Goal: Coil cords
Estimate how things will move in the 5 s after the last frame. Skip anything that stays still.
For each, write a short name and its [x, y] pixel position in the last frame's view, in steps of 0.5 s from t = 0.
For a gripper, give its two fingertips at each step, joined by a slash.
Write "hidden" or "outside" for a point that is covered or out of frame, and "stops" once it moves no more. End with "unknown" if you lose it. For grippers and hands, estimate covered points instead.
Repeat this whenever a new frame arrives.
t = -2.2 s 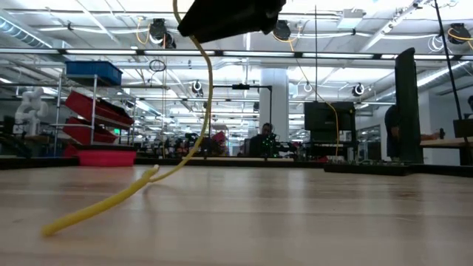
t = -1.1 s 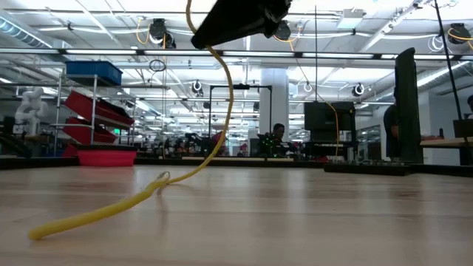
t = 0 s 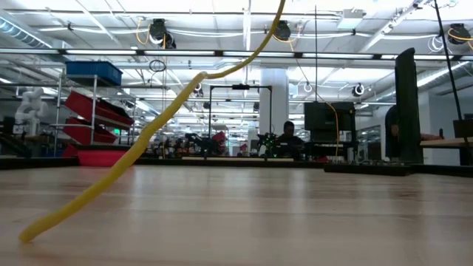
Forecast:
yellow cord: [180, 100] [183, 102] [188, 115] [223, 144] [257, 173] [277, 181] [282, 163] [317, 168] [339, 171] stops
robot's right gripper: outside outside outside outside [281, 11]/[281, 11] outside outside outside outside outside outside

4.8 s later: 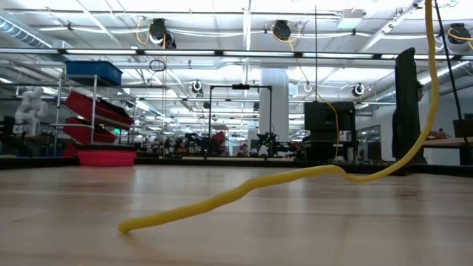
yellow cord: [340, 171] [340, 171] [335, 174] [307, 177] [274, 176] [279, 168] [278, 170] [277, 171] [270, 176] [261, 183] [262, 183]

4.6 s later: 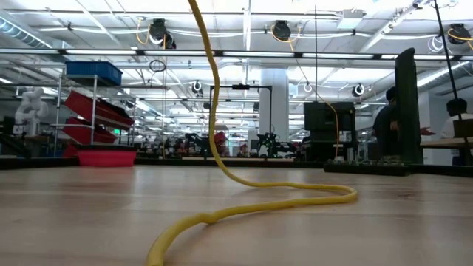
yellow cord: [259, 185] [263, 182] [262, 184] [261, 185] [268, 180] [290, 168] [297, 167] [306, 158] stops

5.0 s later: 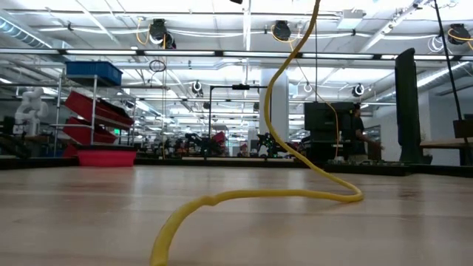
yellow cord: [305, 160] [288, 161] [272, 161] [247, 160] [203, 153] [182, 145] [176, 140] [175, 138] [179, 122] [184, 114] [190, 106]
robot's left gripper: outside outside outside [249, 9]/[249, 9] outside outside outside outside outside outside outside

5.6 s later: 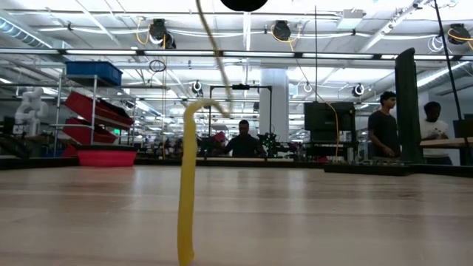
yellow cord: [204, 102] [229, 126] [255, 137] [258, 147] [240, 154] [248, 154] [267, 151] [289, 150] [310, 148] [279, 157] [250, 165]
black spool: [244, 1] [245, 1] [260, 0] [268, 0] hidden hidden hidden hidden hidden hidden hidden
robot's left gripper: outside outside outside outside [308, 4]/[308, 4] outside outside outside outside outside [302, 24]/[302, 24]

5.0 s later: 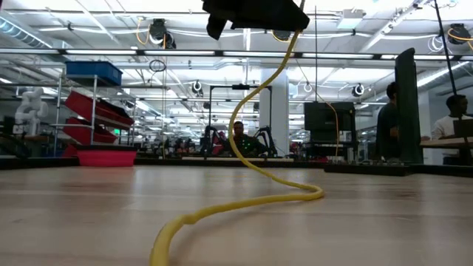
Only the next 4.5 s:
yellow cord: [250, 165] [248, 161] [270, 154] [255, 151] [250, 151] [249, 152] [231, 157] [226, 160] [249, 153] [249, 153]
black spool: hidden hidden hidden hidden hidden [314, 1] [321, 3] [330, 5] stops
robot's left gripper: [302, 24]/[302, 24] [285, 19]/[286, 19] outside outside outside outside [249, 18]/[254, 11] [244, 29]/[247, 19] [227, 43]/[222, 26] [227, 138]/[221, 145]

